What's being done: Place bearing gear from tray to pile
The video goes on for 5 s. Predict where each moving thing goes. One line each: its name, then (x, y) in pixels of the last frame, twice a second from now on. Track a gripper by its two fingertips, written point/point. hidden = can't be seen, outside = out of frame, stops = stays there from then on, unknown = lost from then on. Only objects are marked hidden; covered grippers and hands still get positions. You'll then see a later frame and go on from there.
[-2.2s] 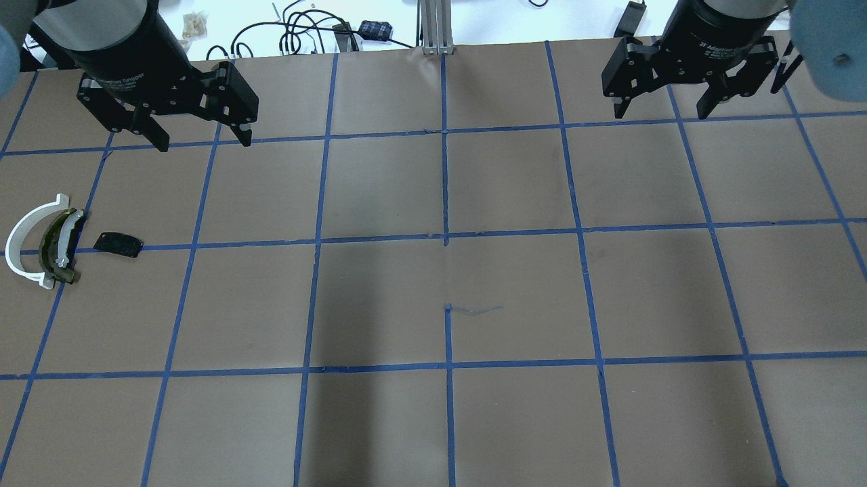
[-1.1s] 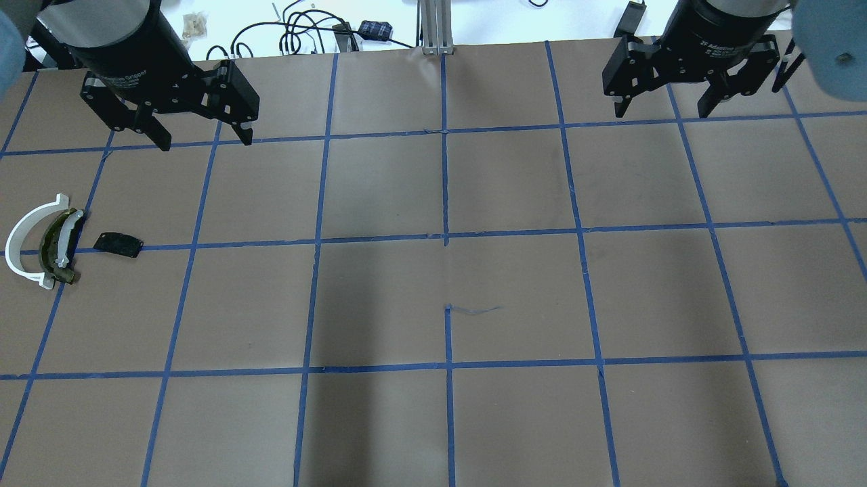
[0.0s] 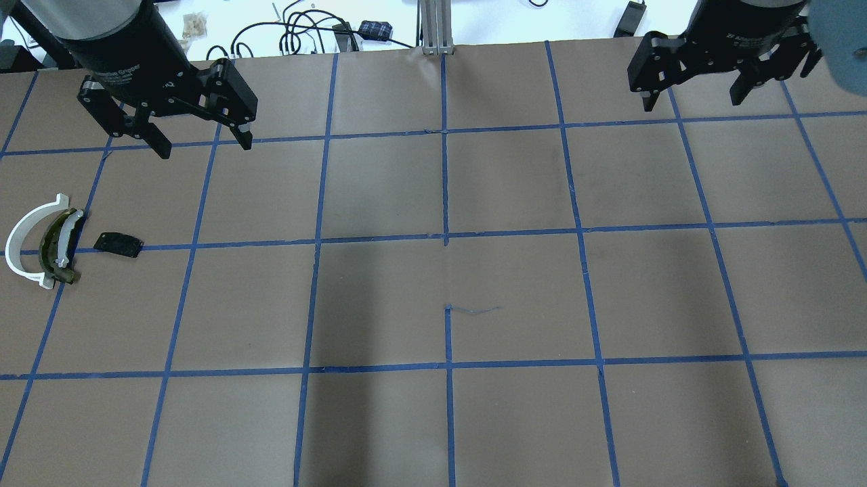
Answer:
robot's left gripper: (172, 153)/(246, 144) (176, 164)/(251, 158) stops
robot's right gripper: (650, 105)/(731, 97) (743, 105)/(824, 81) outside outside outside outside outside outside outside outside (759, 149)/(775, 147)

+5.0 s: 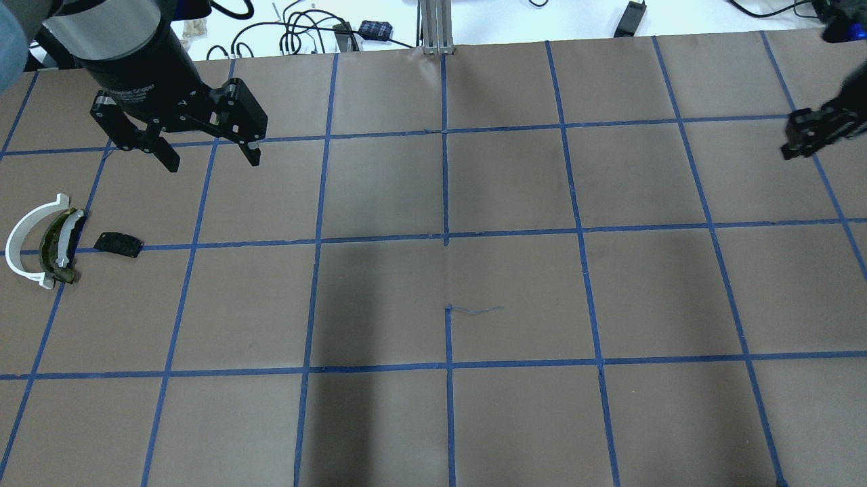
small black bearing gear: (794, 153) (584, 174) (520, 196) (471, 218) (443, 231) stops
robot's left gripper: (180, 167)/(254, 161) (179, 166)/(254, 160) (179, 166)/(253, 160) (179, 166)/(253, 160) (191, 165)/(264, 156) (306, 160)/(364, 147) (393, 195)/(444, 187) (418, 222)/(465, 219) (425, 223)/(467, 218) (431, 231)/(459, 229) (433, 235)/(446, 235)
robot's right gripper: (783, 150)/(799, 147) (573, 174)/(589, 175) (458, 218)/(471, 220) (441, 231)/(457, 234) (471, 195)/(521, 200) (628, 157)/(687, 154) (809, 181)/outside outside outside outside outside

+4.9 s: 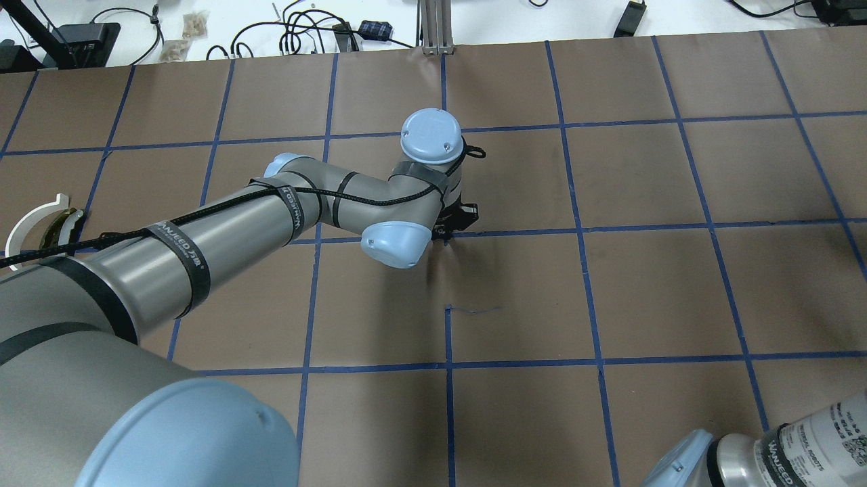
small black bearing gear: (443, 231) (412, 219) (281, 210) (152, 241) (137, 259) (121, 276) stops
small black bearing gear: hidden hidden hidden hidden hidden (786, 160) (637, 174) (488, 218) (433, 252) stops
robot's left gripper: (434, 235)/(447, 234) (415, 220)/(427, 219) (275, 202)/(288, 202) (125, 251)/(137, 252) (108, 282)/(119, 283) (104, 279)/(121, 281) (95, 254)/(129, 258) (132, 203)/(173, 202) (202, 194)/(246, 188) (271, 208)/(317, 199) (365, 231)/(408, 220)
robot's right gripper: outside outside outside outside outside (820, 162)/(836, 160) (631, 172)/(649, 171) (469, 226)/(483, 227) (423, 247)/(437, 247) (426, 220)/(472, 219) (560, 179)/(624, 175)

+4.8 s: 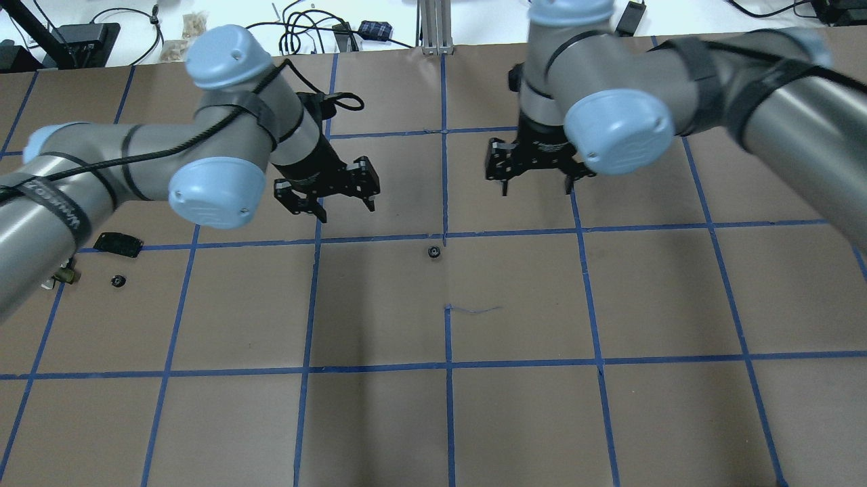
small black bearing gear: (433, 252) (433, 252) (433, 252) (433, 251) (430, 248) (335, 219) (154, 241) (127, 271) (135, 276) stops
robot's left gripper: (326, 217)/(370, 206) (400, 252)/(440, 244) (411, 254)/(449, 247) (418, 259)/(450, 254) (423, 255)/(438, 253) (328, 223)/(345, 223) (156, 241)/(172, 242) (124, 275)/(138, 276) (130, 279)/(144, 279) (106, 263)/(148, 265) (103, 204)/(159, 204)
robot's right gripper: (507, 194)/(565, 192) (591, 156)/(665, 155) (592, 136)/(667, 135) (592, 120)/(667, 119) (591, 118)/(666, 118) (592, 122)/(668, 121) (590, 121)/(665, 121) (589, 122)/(664, 122) (589, 120)/(664, 121) (590, 120)/(665, 121) (592, 129)/(668, 128)

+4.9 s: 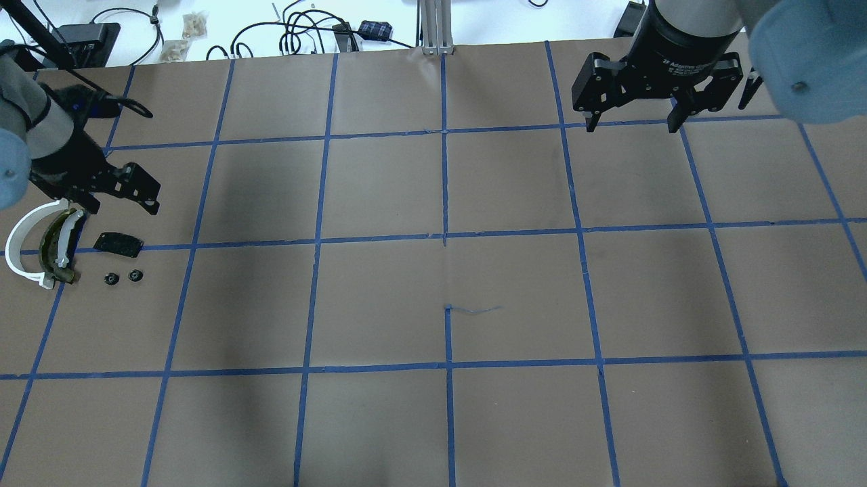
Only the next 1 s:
robot's left gripper: (102, 211)/(156, 211) (166, 166)/(231, 161) (175, 179)/(246, 172)

